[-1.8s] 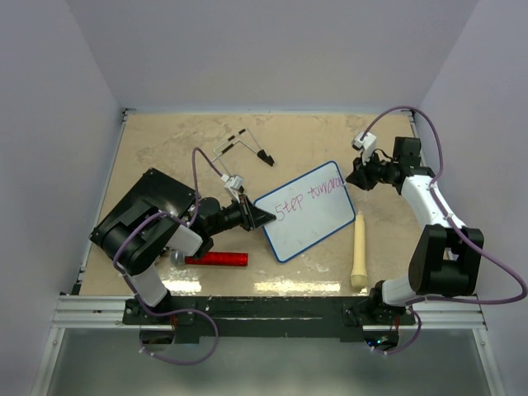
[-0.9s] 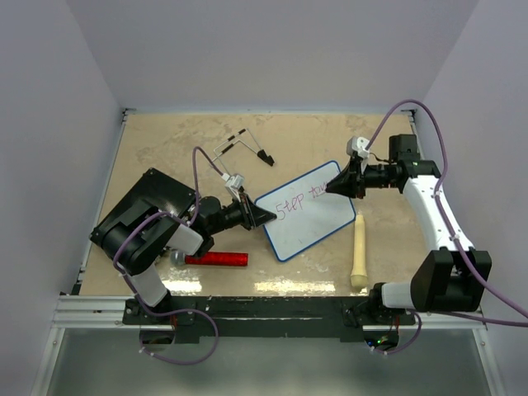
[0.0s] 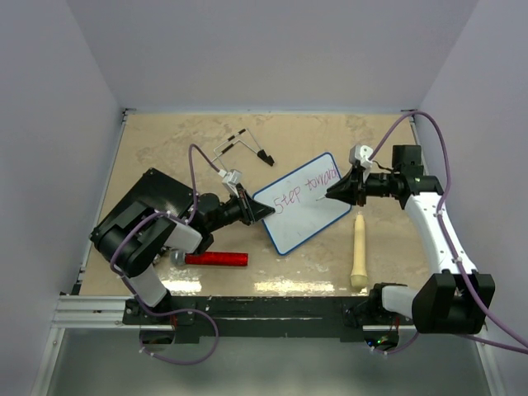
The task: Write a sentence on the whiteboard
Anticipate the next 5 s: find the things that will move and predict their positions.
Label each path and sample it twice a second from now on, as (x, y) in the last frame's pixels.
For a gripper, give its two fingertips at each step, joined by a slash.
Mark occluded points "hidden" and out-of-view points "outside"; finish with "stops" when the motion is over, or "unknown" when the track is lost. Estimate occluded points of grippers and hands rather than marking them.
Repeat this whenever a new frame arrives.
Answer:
white marker pen: (328, 196) (328, 196) (328, 196) (328, 197) (328, 197) (328, 197) (327, 198) (321, 202) (307, 209) (293, 216) (291, 218)
robot's right gripper: (327, 193)/(327, 190) (327, 193)/(328, 190) (327, 194)/(327, 192) (326, 195)/(327, 192) (326, 195)/(327, 192) (326, 195)/(327, 192) (326, 195)/(327, 192) (321, 200)/(322, 197) (310, 205)/(310, 202) (288, 215)/(288, 211) (287, 217)/(287, 214)

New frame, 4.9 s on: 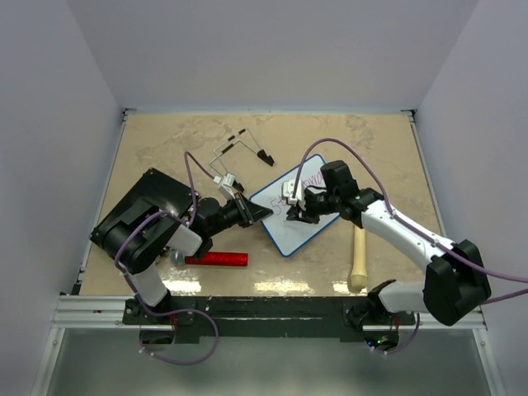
robot's right gripper: (287, 217)/(287, 214) (285, 217)/(285, 214) (283, 221)/(283, 218) (287, 220)/(287, 217) (286, 214)/(286, 211) (290, 221)/(290, 218) (290, 230)/(290, 227) (293, 212)/(294, 209) stops

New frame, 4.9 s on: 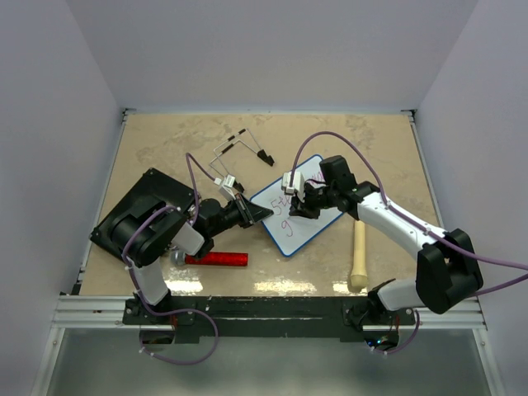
robot's right gripper: (290, 213)/(290, 210) (293, 220)/(293, 217) (291, 215)/(291, 212) (292, 213)/(293, 210) (297, 208)/(297, 205) (296, 208)/(296, 205) (295, 208)/(296, 206) (295, 209)/(295, 206) (295, 211)/(295, 209) (296, 210)/(296, 207) (297, 204)/(298, 201)

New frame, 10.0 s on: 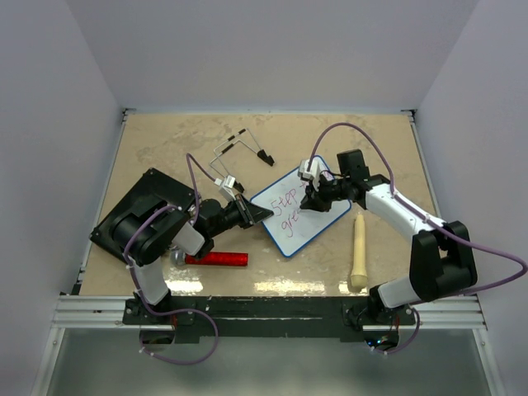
white marker pen: (304, 206) (306, 210) (307, 207) (306, 205) (306, 203) (305, 202) (307, 204) (312, 204) (318, 196) (318, 199) (323, 197)
robot's right gripper: (301, 206)/(301, 203) (302, 210)/(303, 207) (304, 207)/(304, 205) (303, 204)/(304, 201) (303, 202)/(304, 199) (302, 200)/(303, 197) (304, 204)/(304, 201) (307, 206)/(307, 203) (316, 194)/(317, 191) (316, 198)/(317, 195) (320, 197)/(321, 194)

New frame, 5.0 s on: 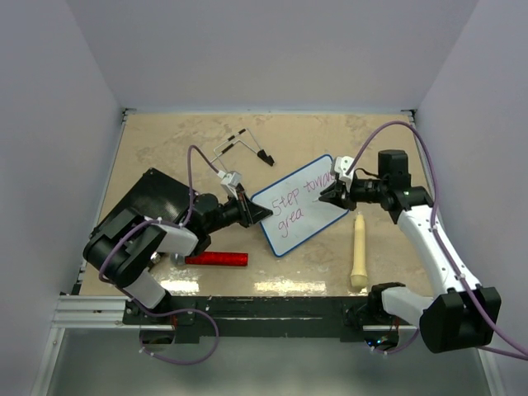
white marker pen: (323, 197) (327, 197) (323, 202) (320, 205) (314, 211) (313, 213) (309, 213) (309, 214) (309, 212) (310, 209) (309, 207)
robot's right gripper: (320, 197)/(321, 194) (323, 197)/(324, 194) (319, 202)/(320, 199) (313, 207)/(314, 204) (310, 211)/(311, 207) (309, 213)/(310, 210) (305, 213)/(306, 210) (305, 213)/(306, 210) (306, 210)/(307, 207) stops

